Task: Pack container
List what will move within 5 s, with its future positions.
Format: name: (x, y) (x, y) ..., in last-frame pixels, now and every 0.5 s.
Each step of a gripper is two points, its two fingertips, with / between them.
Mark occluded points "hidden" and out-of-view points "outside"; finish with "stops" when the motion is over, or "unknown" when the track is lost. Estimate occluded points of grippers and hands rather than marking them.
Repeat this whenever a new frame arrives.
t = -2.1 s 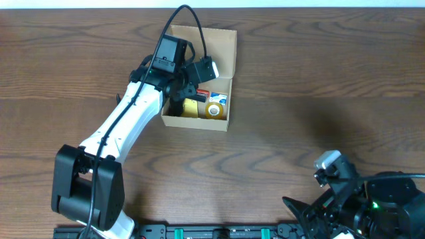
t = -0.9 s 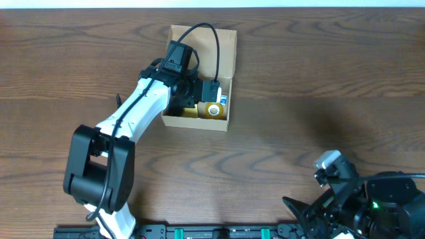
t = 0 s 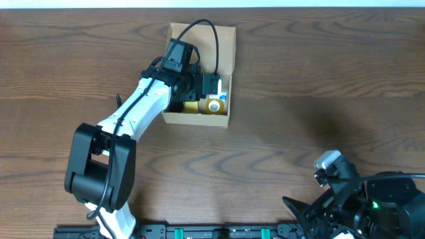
black pen: (122, 114) hidden hidden (122, 114) (122, 114) (122, 114) (123, 114) (124, 114) (129, 90) (134, 66) hidden
robot's left gripper: (198, 74)/(197, 91) (185, 36)/(196, 56) (126, 74)/(148, 78) (109, 95)/(129, 88) (110, 104)/(127, 97) (114, 105)/(130, 100) (116, 107)/(128, 103) (121, 105)/(122, 105) (119, 94)/(120, 94) (175, 46)/(175, 46) (197, 65)/(198, 66)

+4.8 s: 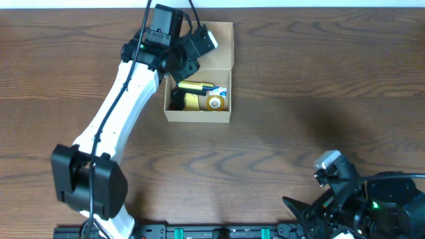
robot's left gripper: (192, 59)/(192, 59) (206, 75)/(206, 75) (207, 79)/(207, 79) (204, 76)/(204, 77) (205, 76)/(205, 76) (205, 72)/(205, 80) (207, 60)/(208, 66) (147, 6)/(148, 7) (86, 9)/(86, 9) (114, 33)/(115, 32) (114, 19)/(115, 19)

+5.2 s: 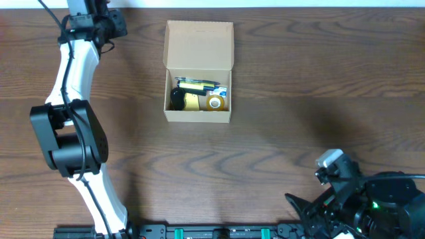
cardboard box with hinged lid: (199, 72) (199, 72) (199, 72) (199, 72) (199, 72) (199, 71) (199, 71) (199, 73) (198, 79) (197, 87) (197, 95)
robot's left gripper: (120, 20)/(121, 20) (139, 32)/(139, 32) (151, 37)/(151, 37) (157, 41)/(157, 41) (165, 49)/(165, 49) (169, 47)/(169, 47) (172, 47)/(172, 47) (173, 43)/(174, 43) (170, 28)/(170, 28) (169, 41)/(169, 41) (169, 64)/(169, 64)
robot's right gripper: (286, 195)/(319, 168) (278, 162)/(314, 131) (285, 80)/(285, 80) (273, 40)/(273, 40) (251, 46)/(251, 46) (239, 49)/(239, 49) (226, 46)/(226, 46) (220, 31)/(220, 31) (216, 37)/(216, 37) (214, 47)/(214, 47) (206, 53)/(206, 53)

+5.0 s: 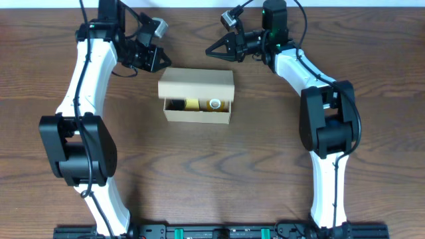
robot's left gripper: (169, 63)/(169, 63) (164, 62)/(165, 62) (163, 61)/(164, 61) (169, 67)/(170, 68) (165, 87)/(165, 87) (166, 89)/(167, 90) (168, 97)/(168, 97) (169, 104)/(170, 105) (168, 101)/(169, 101) (142, 86)/(143, 86) (149, 106)/(149, 106)
robot's right gripper: (206, 52)/(206, 52) (206, 40)/(206, 40) (232, 8)/(232, 8) (233, 19)/(233, 19) (240, 56)/(240, 56) (234, 78)/(234, 78) (224, 100)/(224, 100) (223, 112)/(223, 112) (228, 100)/(228, 100) (252, 84)/(252, 84) (244, 83)/(244, 83)

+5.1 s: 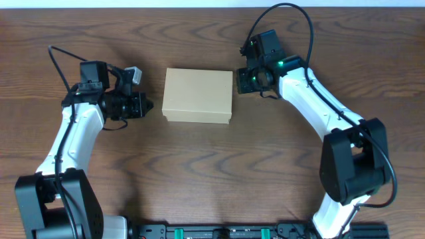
robot's left gripper: (151, 105)/(152, 105) (161, 109)/(161, 109) (167, 112)/(168, 112) (158, 109)/(158, 109) (148, 95)/(149, 95) (139, 116)/(139, 116) (118, 130)/(154, 140) (114, 138)/(150, 145) (86, 124)/(126, 123) (97, 144)/(131, 140) (101, 147)/(134, 142)
robot's right gripper: (242, 83)/(242, 83) (235, 82)/(235, 82) (233, 77)/(233, 77) (241, 87)/(241, 87) (234, 105)/(234, 105) (257, 83)/(257, 83) (259, 99)/(299, 90) stops

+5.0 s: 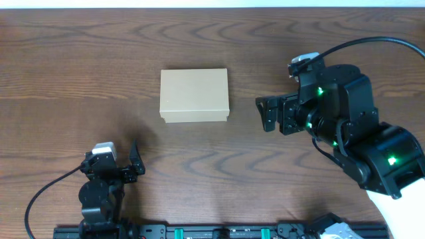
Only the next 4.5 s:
robot's right gripper: (257, 100)/(296, 91) (257, 100)/(297, 91) (257, 100)/(296, 91) (257, 101)/(297, 92) (276, 129)/(314, 118) (285, 158)/(320, 147) (276, 158)/(309, 147) (274, 160)/(306, 150) stops

